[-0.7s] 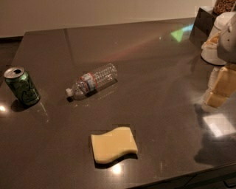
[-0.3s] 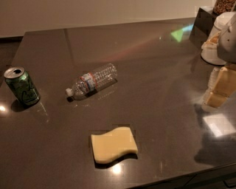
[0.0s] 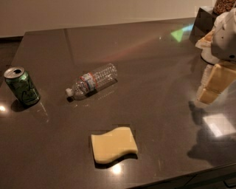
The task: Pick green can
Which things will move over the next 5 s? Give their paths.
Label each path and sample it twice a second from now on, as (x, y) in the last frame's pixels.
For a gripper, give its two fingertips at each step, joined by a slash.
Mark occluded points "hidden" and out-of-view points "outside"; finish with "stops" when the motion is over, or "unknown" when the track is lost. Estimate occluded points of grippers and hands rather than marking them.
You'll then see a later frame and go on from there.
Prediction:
robot gripper: (199, 105)/(197, 45) (174, 97)/(173, 42) (147, 90)/(149, 40) (121, 90)/(124, 42) (92, 92)/(100, 45) (64, 94)/(77, 48) (40, 95)/(55, 52) (26, 97)/(41, 55) (16, 98)/(31, 58) (9, 98)/(23, 61) (8, 93)/(19, 66)

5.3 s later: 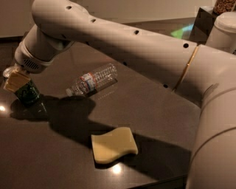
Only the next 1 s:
green soda can: (21, 85) (21, 72) (21, 58)
robot gripper: (8, 89)/(17, 70) (8, 75)/(16, 55) (7, 61)/(16, 41)

